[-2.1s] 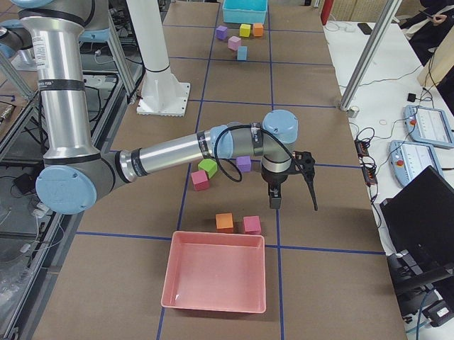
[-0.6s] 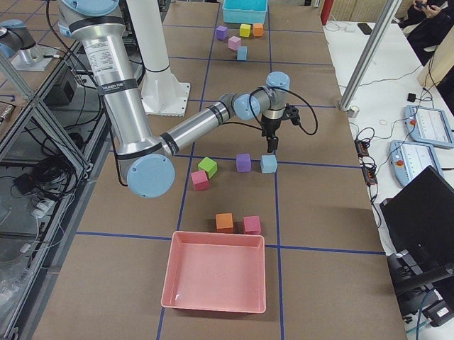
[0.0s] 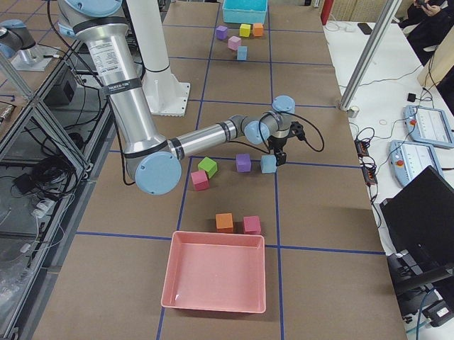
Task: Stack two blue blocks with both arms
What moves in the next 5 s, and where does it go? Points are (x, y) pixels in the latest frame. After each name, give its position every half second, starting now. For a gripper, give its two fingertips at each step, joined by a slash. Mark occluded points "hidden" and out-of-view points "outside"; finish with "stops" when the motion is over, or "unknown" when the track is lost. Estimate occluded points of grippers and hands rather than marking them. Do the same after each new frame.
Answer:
light blue block: (268, 164) (268, 164) (268, 164) (268, 164) (268, 164) (268, 164) (270, 161) (272, 150) (268, 124) (262, 104) (251, 99)
robot's right gripper: (270, 149)/(278, 164) (272, 151)/(279, 166) (270, 154)/(277, 169) (269, 154)/(276, 169) (267, 154)/(273, 169) (266, 155)/(272, 169) (267, 159)/(270, 168) (275, 147)/(278, 156) (276, 117)/(278, 126) (260, 99)/(260, 107) (246, 96)/(245, 103)

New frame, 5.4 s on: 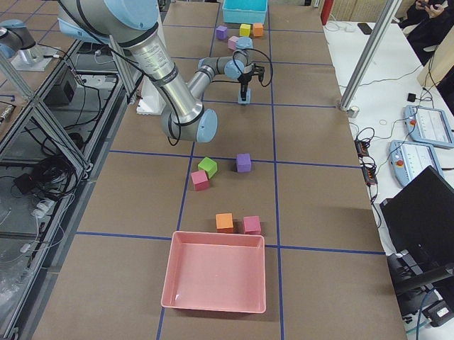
robot's left gripper: outside outside outside outside outside (270, 12)/(271, 18) (264, 29)/(265, 35) (257, 39)/(258, 46) (251, 42)/(251, 49) (248, 44)/(248, 52) (246, 46)/(245, 54)
robot's right gripper: (245, 93)/(244, 100) (245, 94)/(244, 101) (246, 91)/(245, 102) (262, 91)/(263, 103) (292, 116)/(297, 132) (305, 149)/(315, 169) (305, 166)/(315, 188) (304, 170)/(314, 193) stops

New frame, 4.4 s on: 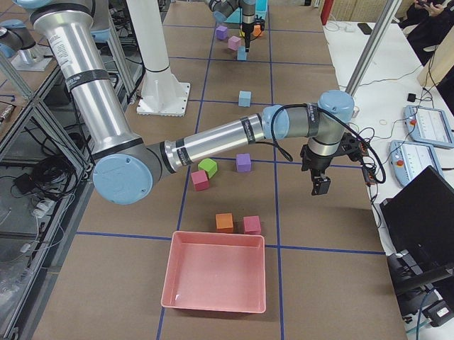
light blue block: (242, 53) (242, 53) (242, 53) (242, 53) (241, 52) (245, 52) (249, 63) (251, 73) (250, 78) (249, 83) (248, 86)
robot's left gripper: (248, 44)/(248, 51) (246, 46)/(246, 53) (245, 48)/(245, 54) (245, 49)/(245, 54) (245, 49)/(244, 53) (249, 49)/(249, 54) (252, 58)/(252, 63) (254, 71)/(255, 76) (253, 79)/(253, 85) (253, 82)/(253, 87) (251, 84)/(251, 89)

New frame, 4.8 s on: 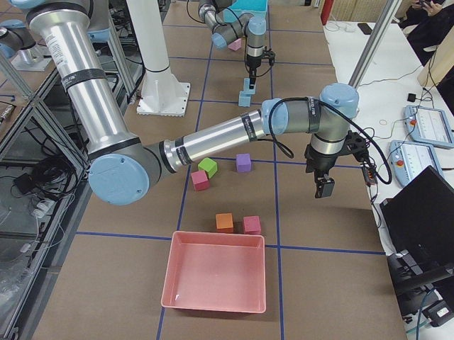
robot's left gripper: (252, 83)/(253, 88) (250, 85)/(250, 90) (248, 86)/(248, 92) (247, 87)/(247, 93) (249, 80)/(247, 90) (265, 41)/(262, 50) (275, 0)/(272, 8) outside outside outside outside
robot's right gripper: (309, 173)/(318, 196) (309, 173)/(318, 196) (309, 174)/(318, 197) (310, 174)/(319, 198) (310, 174)/(319, 198) (308, 176)/(317, 199) (307, 178)/(316, 202) (306, 179)/(314, 202) (303, 182)/(311, 205) (301, 183)/(308, 206) (301, 188)/(310, 211)

